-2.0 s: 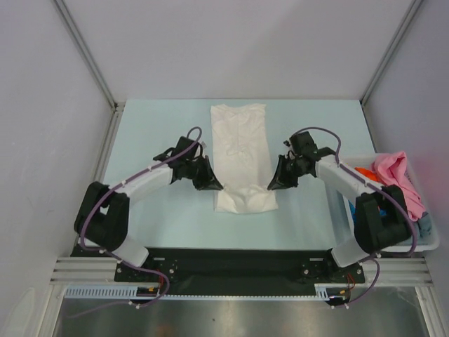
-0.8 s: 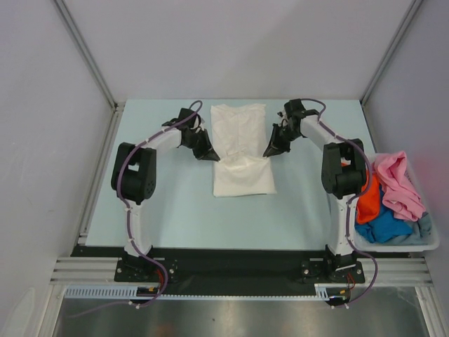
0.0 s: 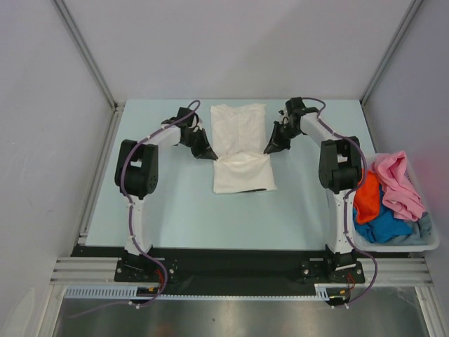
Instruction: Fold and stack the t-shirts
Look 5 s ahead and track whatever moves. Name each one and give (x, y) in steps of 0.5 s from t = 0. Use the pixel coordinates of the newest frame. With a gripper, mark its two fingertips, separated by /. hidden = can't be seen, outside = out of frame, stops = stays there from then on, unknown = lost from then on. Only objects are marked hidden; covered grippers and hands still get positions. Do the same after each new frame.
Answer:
robot's left gripper: (217, 158)/(217, 158) (205, 150)/(214, 146) (240, 166)/(241, 166) (235, 159)/(236, 158) (234, 153)/(235, 152) (217, 148)/(227, 144) (210, 187)/(218, 183) (211, 192)/(219, 186) (216, 191)/(222, 185) (220, 190)/(220, 190) (217, 198)/(217, 198)
robot's right gripper: (266, 153)/(266, 153) (269, 146)/(278, 150) (242, 161)/(242, 161) (253, 157)/(253, 157) (258, 151)/(258, 151) (272, 148)/(276, 151) (272, 183)/(282, 191) (269, 182)/(277, 190) (269, 182)/(275, 188) (272, 186)/(273, 186) (271, 199)/(271, 199)

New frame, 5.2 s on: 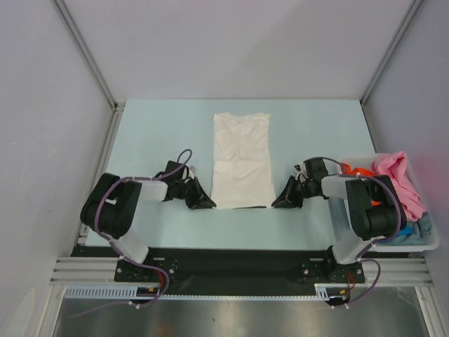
white t-shirt with black print: (243, 162) (241, 182) (240, 178) (239, 165) (239, 159) (237, 152) (236, 147) (236, 142) (237, 139) (241, 138) (242, 138)
robot's left gripper: (215, 206)/(215, 206) (213, 229)/(213, 229) (210, 218)/(210, 218) (209, 171)/(209, 171) (211, 145)/(211, 145) (210, 130)/(210, 130) (213, 121)/(213, 121) (217, 116)/(217, 116) (224, 110)/(224, 110) (231, 110)/(231, 110) (230, 115)/(235, 109)
robot's right gripper: (274, 205)/(274, 205) (275, 226)/(275, 226) (274, 217)/(274, 217) (268, 172)/(268, 172) (266, 145)/(266, 145) (263, 131)/(263, 131) (263, 129)/(263, 129) (265, 128)/(265, 128) (267, 127)/(267, 127) (273, 126)/(273, 126) (274, 131)/(274, 131)

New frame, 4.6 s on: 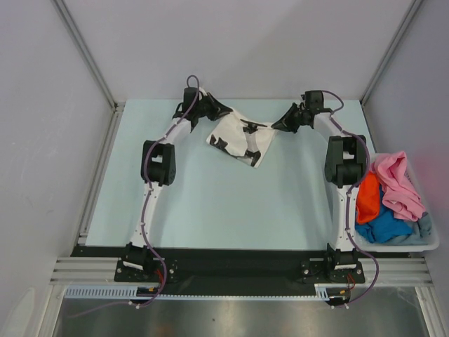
robot's left gripper: (232, 111)/(232, 111) (227, 118)/(234, 109) (202, 105)/(215, 99) (210, 132)/(222, 129) (217, 152)/(226, 150) (214, 157)/(226, 153) (229, 131)/(231, 130) (236, 129)/(237, 128) (231, 129)/(232, 128) (229, 121)/(232, 118) (244, 141)/(246, 138)
robot's right gripper: (273, 127)/(273, 127) (274, 131)/(274, 131) (276, 121)/(286, 131) (255, 151)/(268, 162) (258, 155)/(270, 165) (267, 143)/(278, 151) (249, 127)/(249, 127) (241, 130)/(241, 130) (250, 122)/(250, 122) (258, 117)/(258, 117) (263, 112)/(263, 112)

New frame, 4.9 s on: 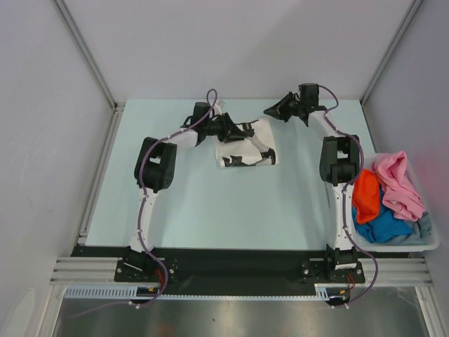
robot's left gripper: (244, 138)/(246, 136) (238, 158)/(239, 156) (231, 170)/(233, 168) (228, 134)/(230, 132) (227, 154)/(228, 152) (222, 152)/(225, 149) (225, 125)/(226, 123) (214, 125)/(214, 123) (211, 127)/(216, 121) (233, 157)/(235, 155) (226, 167)/(228, 165)
robot's right gripper: (264, 113)/(264, 113) (253, 127)/(253, 127) (257, 129)/(257, 129) (254, 121)/(254, 121) (242, 165)/(242, 165) (259, 155)/(259, 155) (258, 154)/(258, 154) (268, 165)/(268, 165) (274, 157)/(274, 157) (246, 155)/(246, 155) (250, 171)/(250, 171)

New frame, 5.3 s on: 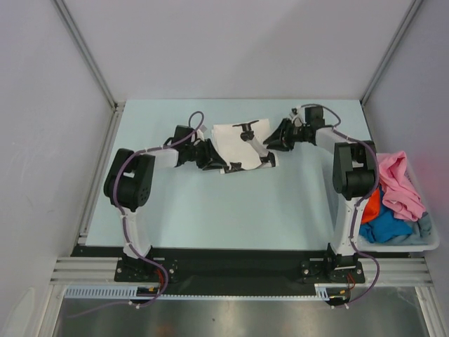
white t-shirt with black print: (245, 146) (245, 146) (245, 146) (245, 146) (245, 146) (245, 146) (245, 146) (230, 146) (190, 143) (164, 136) (154, 131)
robot's left gripper: (222, 166)/(226, 164) (209, 134)/(221, 128) (205, 138)/(219, 133) (212, 139)/(224, 134) (212, 137)/(221, 132) (213, 136)/(220, 132) (218, 135)/(218, 135) (206, 140)/(206, 140) (161, 124)/(161, 124) (136, 121)/(136, 121) (128, 110)/(128, 110)
robot's right gripper: (263, 143)/(266, 147) (264, 126)/(274, 134) (270, 145)/(282, 154) (275, 163)/(286, 171) (275, 166)/(287, 174) (274, 168)/(285, 175) (272, 170)/(283, 176) (271, 171)/(282, 178) (268, 175)/(279, 182) (267, 180)/(279, 188) (265, 180)/(277, 188)

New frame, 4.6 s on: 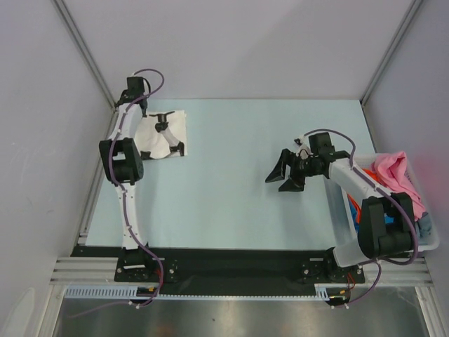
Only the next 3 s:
white t-shirt with black print: (160, 135) (152, 130) (147, 127) stops
robot's left gripper: (133, 116)/(133, 116) (128, 108)/(128, 108) (125, 106)/(125, 106) (121, 103)/(125, 103) (115, 105)/(130, 104) (136, 103)/(161, 99) (176, 201)/(196, 199)
robot's right gripper: (266, 181)/(278, 189) (265, 180)/(277, 189) (263, 176)/(275, 185) (262, 173)/(274, 182) (264, 172)/(276, 181) (277, 182)/(290, 190) (283, 211)/(297, 222)

